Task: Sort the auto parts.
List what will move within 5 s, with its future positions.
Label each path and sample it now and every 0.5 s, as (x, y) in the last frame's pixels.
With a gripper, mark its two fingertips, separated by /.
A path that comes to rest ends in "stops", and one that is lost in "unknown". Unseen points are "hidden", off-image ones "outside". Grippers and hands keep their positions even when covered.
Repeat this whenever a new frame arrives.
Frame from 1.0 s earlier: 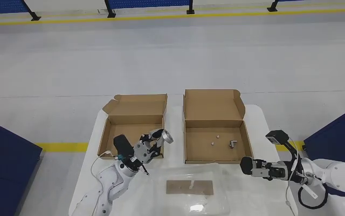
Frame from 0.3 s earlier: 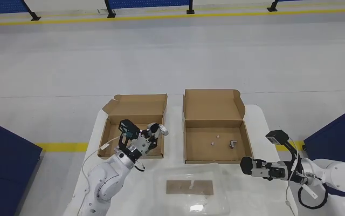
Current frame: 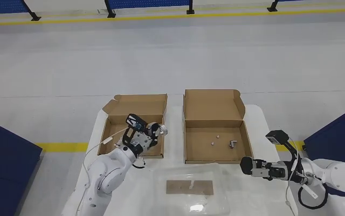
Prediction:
silver metal ring: (163, 130) (157, 130) (149, 129) hidden hidden hidden hidden hidden (142, 141) stops
robot's left gripper: (160, 125)/(161, 126) (156, 127)/(156, 127) (147, 127)/(147, 127) (142, 128)/(143, 128) (135, 134)/(136, 134) (136, 137)/(136, 137) (132, 136)/(133, 136) (134, 139)/(135, 139) (138, 142)/(138, 142) (137, 142)/(139, 142) (130, 138)/(146, 137)

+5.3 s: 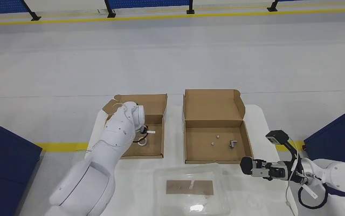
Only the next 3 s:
robot's left gripper: (125, 133)/(150, 131) (132, 129)/(157, 128) (128, 135)/(154, 136) (142, 140)/(160, 140) (148, 156)/(150, 163) stops

